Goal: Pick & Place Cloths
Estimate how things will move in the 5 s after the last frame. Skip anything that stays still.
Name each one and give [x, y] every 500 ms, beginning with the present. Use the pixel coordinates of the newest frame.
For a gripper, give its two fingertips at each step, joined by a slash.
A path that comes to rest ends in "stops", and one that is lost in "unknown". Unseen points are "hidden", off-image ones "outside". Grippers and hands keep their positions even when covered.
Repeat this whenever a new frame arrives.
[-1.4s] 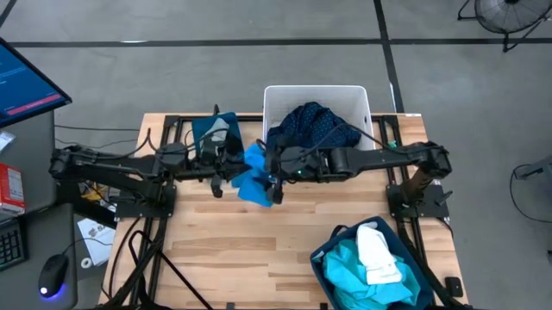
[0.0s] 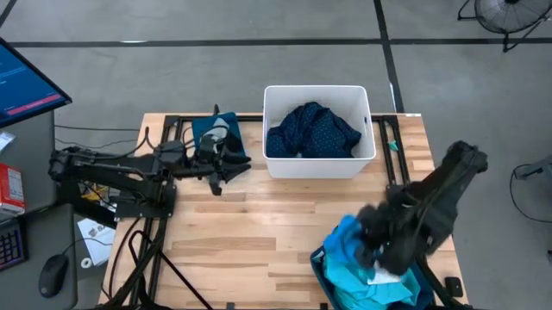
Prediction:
bright blue cloth: [347, 241] [349, 273] [352, 272] stops
robot's left gripper: [251, 160]/[251, 166] [251, 157]/[251, 162] [251, 157]/[251, 162] [232, 149]/[231, 154] [208, 145]/[208, 145] [208, 165]/[208, 165] [215, 177]/[215, 177] [217, 178]/[217, 178] stops
robot's right gripper: [352, 230]/[353, 229] [363, 267]/[364, 266] [356, 273]/[362, 264] [353, 257]/[359, 244] [361, 174]/[361, 173] [385, 162]/[385, 162] [372, 181]/[372, 181] [355, 198]/[355, 198] [353, 204]/[353, 204] stops

